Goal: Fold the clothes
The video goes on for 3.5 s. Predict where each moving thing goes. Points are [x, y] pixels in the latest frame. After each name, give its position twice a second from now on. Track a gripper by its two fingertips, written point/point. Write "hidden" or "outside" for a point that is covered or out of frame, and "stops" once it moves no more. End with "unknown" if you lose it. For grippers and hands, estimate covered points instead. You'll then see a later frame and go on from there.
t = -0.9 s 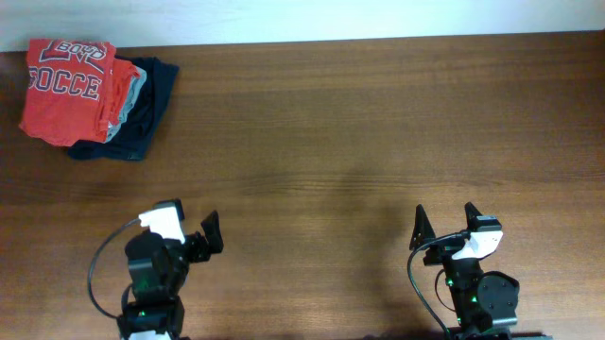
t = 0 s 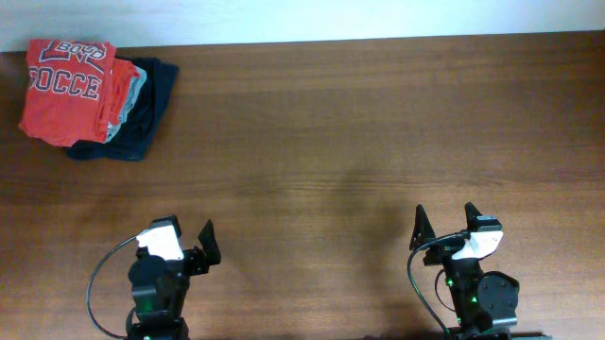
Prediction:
robot's left gripper: [164, 232]/[207, 224] [161, 228]/[209, 224] [159, 217]/[210, 219] stops

